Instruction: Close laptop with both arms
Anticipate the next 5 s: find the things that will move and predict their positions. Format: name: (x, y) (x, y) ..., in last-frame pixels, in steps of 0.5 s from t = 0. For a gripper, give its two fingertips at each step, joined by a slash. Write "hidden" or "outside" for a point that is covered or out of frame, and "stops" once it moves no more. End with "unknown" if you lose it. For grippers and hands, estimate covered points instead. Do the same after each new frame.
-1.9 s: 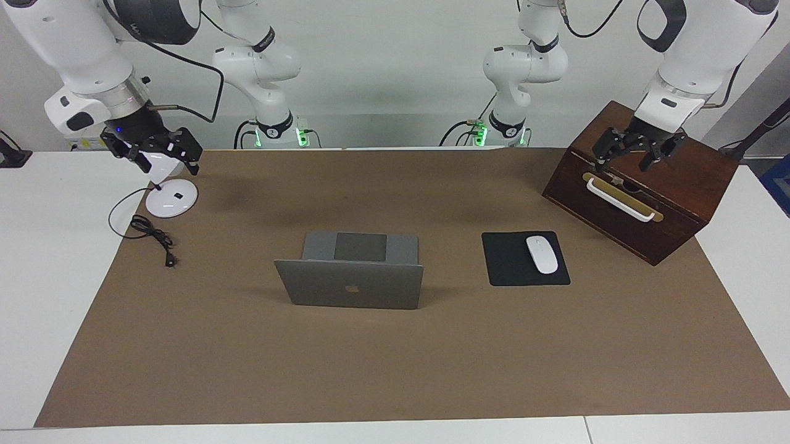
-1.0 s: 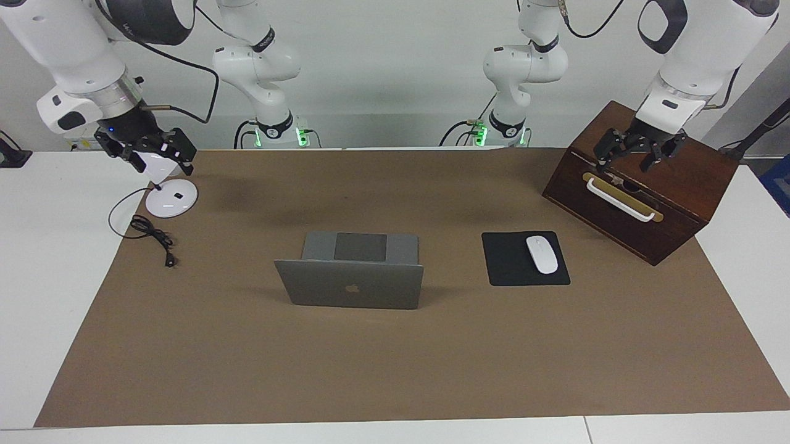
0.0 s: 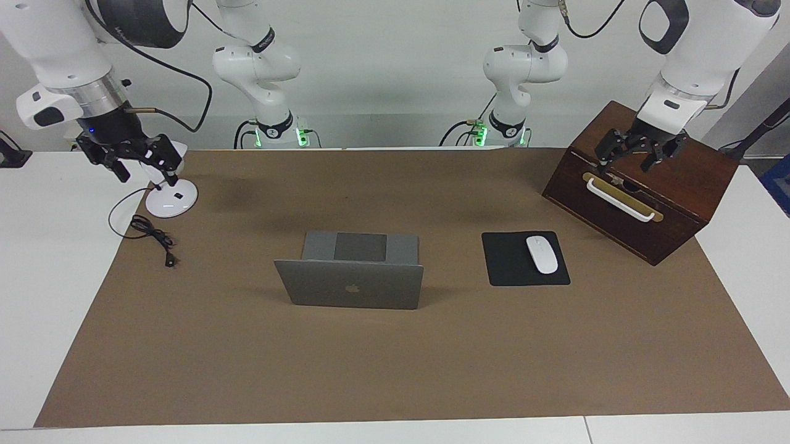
robot's left gripper: (604, 170)/(643, 168) (605, 172)/(645, 170) (605, 173)/(645, 171) (612, 177)/(639, 175) (618, 181)/(619, 181) (555, 204)/(556, 204) (500, 209)/(501, 209) (459, 211)/(459, 211) (430, 226)/(431, 226) (420, 236)/(420, 236) (416, 243)/(416, 243)
robot's right gripper: (127, 180)/(172, 184) (122, 200)/(168, 204) (141, 222)/(186, 227) (194, 235)/(215, 239) (220, 255)/(220, 255) (256, 284)/(256, 284) (275, 300)/(275, 300) (310, 304)/(310, 304) (340, 304)/(341, 304) (345, 298)/(346, 298) (351, 291)/(351, 290)

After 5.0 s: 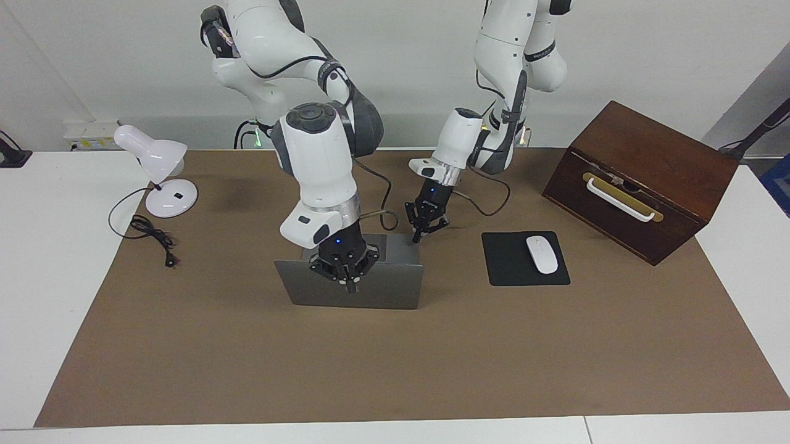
robot's right gripper: (351, 290)/(351, 290) (352, 281)/(352, 281) (347, 270)/(347, 270) (342, 260)/(342, 260) (346, 261)/(346, 261) (348, 268)/(348, 268) (349, 268)/(350, 268) (357, 268)/(357, 268) (361, 273)/(362, 273) (362, 273)/(362, 273) (350, 269)/(352, 269)

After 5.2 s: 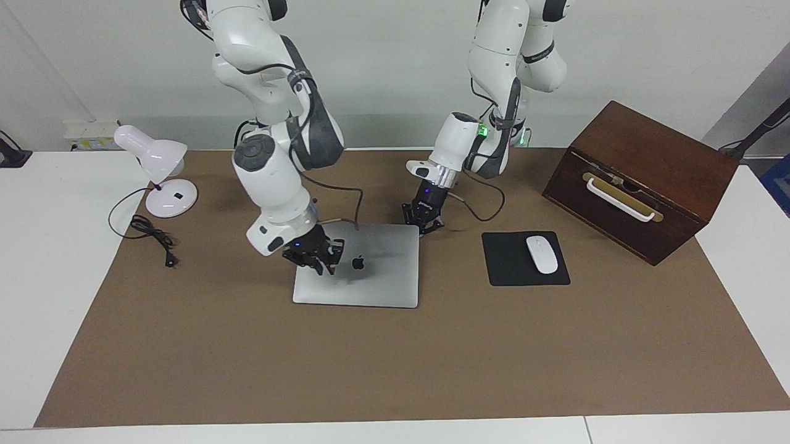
robot's left gripper: (411, 244)/(411, 244) (411, 244)/(411, 244) (431, 241)/(431, 241) (457, 216)/(457, 217) (494, 203)/(495, 203) (517, 195)/(539, 201) (548, 190)/(586, 197) (574, 180)/(616, 183) (595, 181)/(638, 182) (598, 189)/(640, 190) (601, 195)/(645, 195)
robot's right gripper: (323, 273)/(332, 272) (224, 270)/(264, 266) (179, 227)/(223, 226) (155, 180)/(200, 182) (150, 164)/(195, 167) stops

